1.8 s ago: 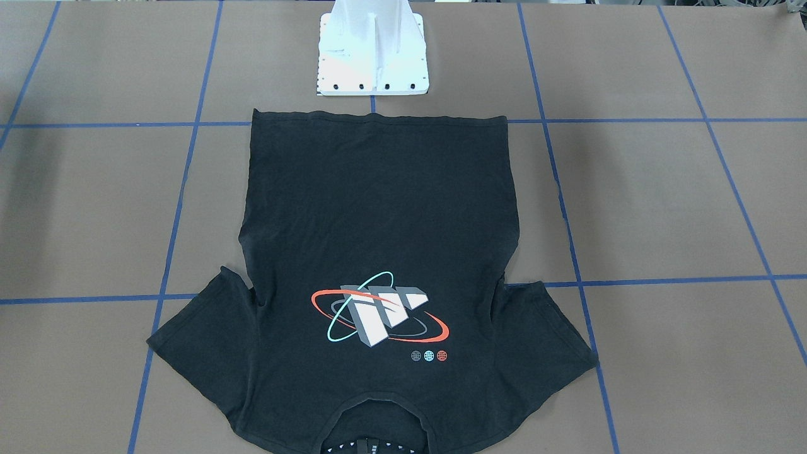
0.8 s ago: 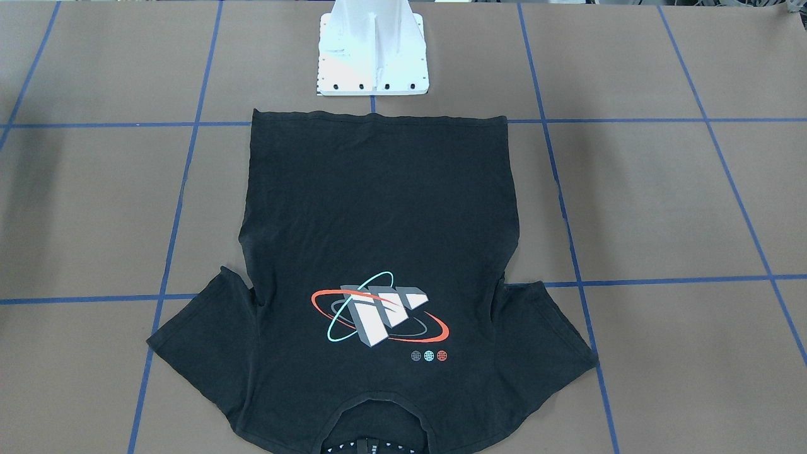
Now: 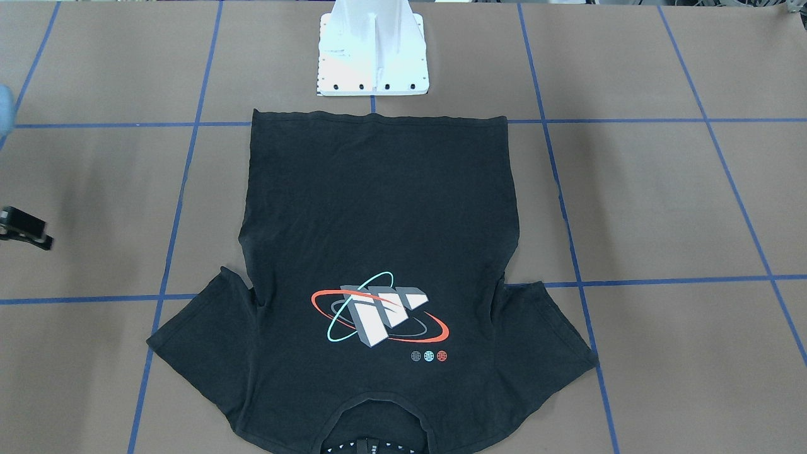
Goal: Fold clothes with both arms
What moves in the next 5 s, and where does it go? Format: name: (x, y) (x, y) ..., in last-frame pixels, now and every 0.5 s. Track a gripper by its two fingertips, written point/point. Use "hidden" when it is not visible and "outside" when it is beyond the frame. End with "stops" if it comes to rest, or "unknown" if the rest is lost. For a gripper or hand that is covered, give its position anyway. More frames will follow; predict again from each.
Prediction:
robot's right gripper: (52, 246)/(1, 250) (130, 303)/(83, 302) (152, 335)/(106, 333) (166, 337)/(123, 335) (164, 339)/(132, 338) (164, 342)/(137, 341) (151, 342)/(151, 342) (184, 340)/(184, 340) (277, 334)/(277, 334) (307, 334)/(307, 334) (317, 333)/(307, 331)

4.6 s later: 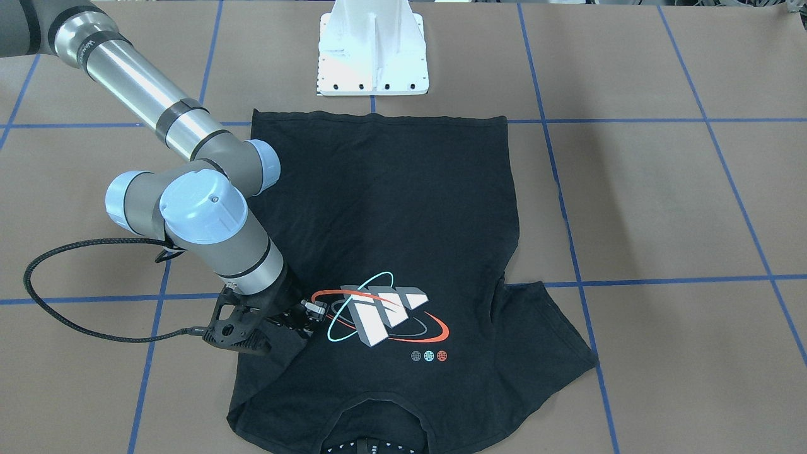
robot's left gripper: outside outside (740, 258)/(694, 240) (650, 309)/(606, 292) (615, 348)/(580, 335) (603, 357)/(584, 351) (607, 362)/(588, 356) (604, 365)/(585, 359) (605, 366)/(587, 360) (595, 364)/(594, 364) (595, 360)/(595, 360)
robot's right gripper: (309, 334)/(309, 334) (324, 331)/(302, 328) (303, 290)/(259, 287) (258, 249)/(217, 247) stops

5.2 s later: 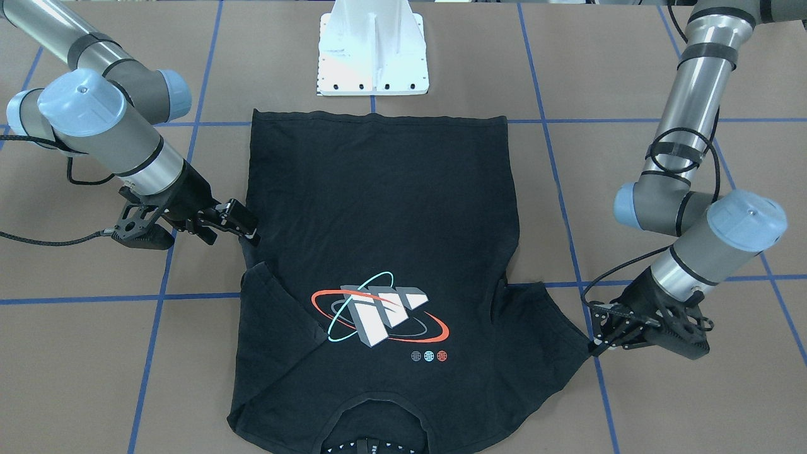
robot's left gripper: (590, 352)/(590, 352) (533, 328)/(533, 328) (476, 335)/(476, 335) (459, 354)/(459, 354) (462, 349)/(445, 346) (494, 295)/(453, 281) (505, 275)/(466, 262) (510, 275)/(472, 262) stops
robot's right gripper: (256, 244)/(217, 242) (257, 244)/(217, 242) (257, 245)/(217, 242) (257, 245)/(217, 243) (261, 244)/(222, 240) (300, 196)/(260, 190) (293, 152)/(258, 138) (271, 129)/(243, 115) (271, 124)/(244, 111) stops

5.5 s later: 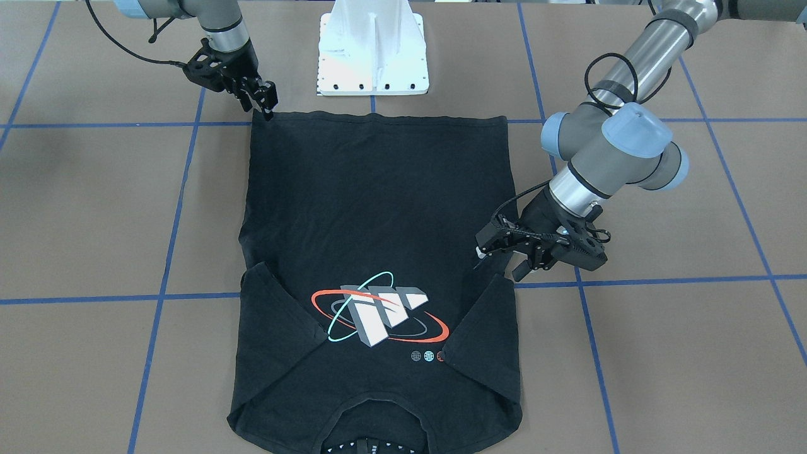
robot's left gripper: (512, 279)/(474, 267) (512, 279)/(474, 268) (511, 278)/(473, 267) (507, 255)/(472, 249) (499, 179)/(463, 179) (519, 134)/(484, 136) (519, 123)/(489, 127) (511, 117)/(486, 122) (509, 120)/(488, 124) (508, 122)/(492, 125) (508, 123)/(495, 125)
robot's right gripper: (270, 120)/(250, 111) (269, 120)/(251, 112) (260, 116)/(260, 116) (257, 108)/(257, 108) stops

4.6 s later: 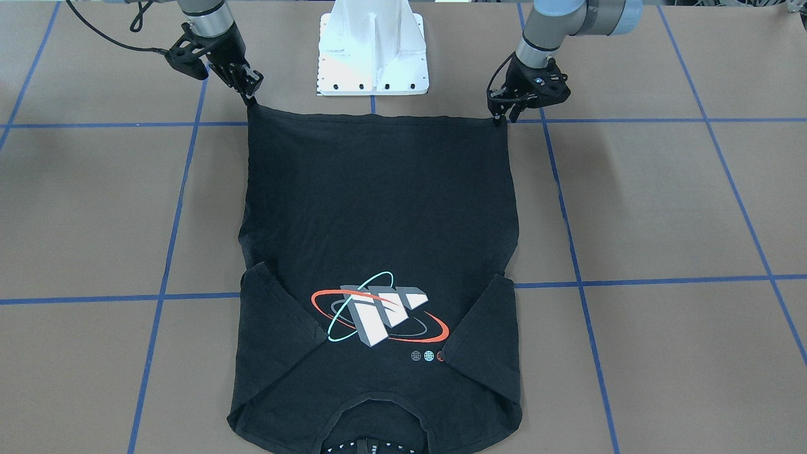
black printed T-shirt: (378, 284) (381, 280) (384, 276) (387, 273) (387, 264) (387, 255) (389, 272) (390, 291) (391, 304) (392, 310) (393, 316)
robot's left gripper: (509, 122)/(493, 125) (508, 123)/(495, 125) (501, 120)/(501, 120) (508, 97)/(508, 97) (499, 72)/(498, 72) (482, 63)/(482, 63) (485, 108)/(485, 108) (529, 177)/(529, 177) (571, 223)/(571, 223) (579, 275)/(579, 275) (581, 318)/(581, 318)
robot's right gripper: (252, 106)/(252, 106) (253, 106)/(253, 106) (253, 105)/(253, 105) (252, 100)/(252, 100) (249, 83)/(249, 83) (249, 92)/(249, 92) (253, 147)/(253, 147) (222, 196)/(222, 196) (195, 234)/(194, 234) (200, 276)/(200, 276) (206, 311)/(206, 311)

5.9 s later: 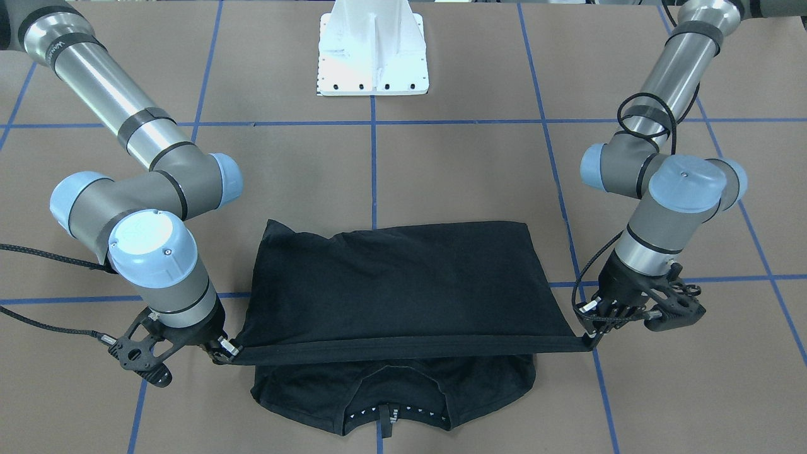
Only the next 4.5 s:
robot's left gripper: (587, 344)/(587, 344) (581, 351)/(580, 351) (591, 351)/(571, 355) (599, 354)/(578, 358) (600, 353)/(580, 356) (602, 349)/(581, 352) (601, 349)/(580, 352) (605, 350)/(584, 354) stops
robot's right gripper: (219, 354)/(219, 354) (221, 356)/(221, 356) (238, 363)/(216, 348) (264, 301)/(236, 276) (272, 261)/(248, 241) (284, 250)/(260, 234) (273, 241)/(253, 227) (275, 237)/(262, 226) (274, 233)/(269, 229) (266, 220)/(266, 220)

